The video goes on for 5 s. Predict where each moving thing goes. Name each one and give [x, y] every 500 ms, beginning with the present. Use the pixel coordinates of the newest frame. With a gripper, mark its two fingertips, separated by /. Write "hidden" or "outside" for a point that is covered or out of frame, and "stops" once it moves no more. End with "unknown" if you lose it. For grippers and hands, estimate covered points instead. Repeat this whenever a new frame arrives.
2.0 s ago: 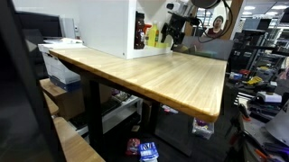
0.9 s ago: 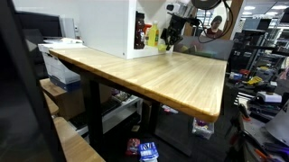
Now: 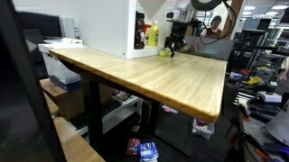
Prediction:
yellow sponge: [165, 53] [165, 53] [165, 54] [165, 54] [165, 54] [166, 54] [166, 54] [167, 54] [172, 54] [177, 50] [184, 42]
gripper: [172, 56]/[172, 56] [171, 53]/[173, 54] [166, 48]/[172, 52] [164, 45]/[174, 51] [164, 47]/[175, 53] [164, 49]/[175, 55] [164, 51]/[174, 57] [166, 54]/[174, 57] [170, 55]/[173, 56] [175, 51]/[177, 53] [183, 44]/[184, 45]

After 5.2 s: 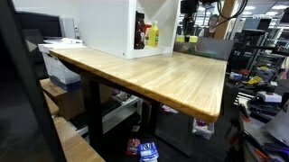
yellow sponge: [187, 39] [191, 34] [194, 32] [197, 32] [199, 30] [201, 29] [203, 28] [204, 28] [202, 25] [200, 12] hidden
gripper: [186, 40]/[187, 42] [190, 36]/[190, 37] [194, 34]/[193, 35] [197, 34]/[196, 35] [199, 33]/[198, 33] [203, 30]/[201, 30] [205, 28]/[203, 28] [204, 30]/[202, 31] [203, 28]/[201, 29] [200, 14]/[198, 14] outside

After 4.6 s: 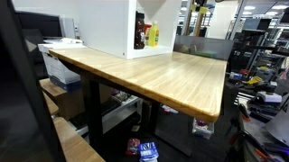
gripper: [200, 11]/[197, 11] outside outside outside outside outside outside outside outside outside outside

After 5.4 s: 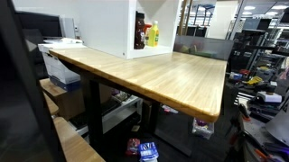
gripper: outside outside outside [183, 8]/[176, 6] [174, 14]/[167, 14] [172, 17]/[164, 18] [173, 18]/[164, 19] [173, 18]/[164, 18] [174, 23]/[166, 25] [169, 25]/[161, 27] [164, 25]/[155, 27]

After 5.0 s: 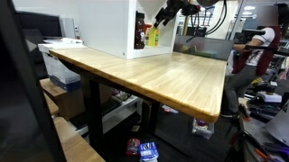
gripper: [164, 25]/[155, 27] [162, 27]/[153, 29] [161, 27]/[152, 28] [160, 24]/[151, 25] [161, 22]/[152, 23] [163, 19]/[153, 20] [166, 21]/[155, 22] [164, 23]/[154, 24] [162, 23]/[151, 24] [157, 25]/[150, 26] [154, 25]/[151, 26]

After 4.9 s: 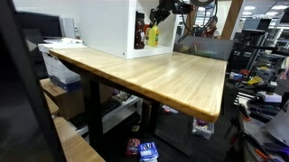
yellow bottle: [154, 35] [157, 32] [161, 28] [167, 19] [173, 8] [175, 1] hidden hidden hidden hidden hidden
gripper: [154, 26]/[150, 27] [156, 22]/[153, 22] [160, 18]/[156, 18] [167, 12]/[163, 11] outside outside outside outside outside outside outside

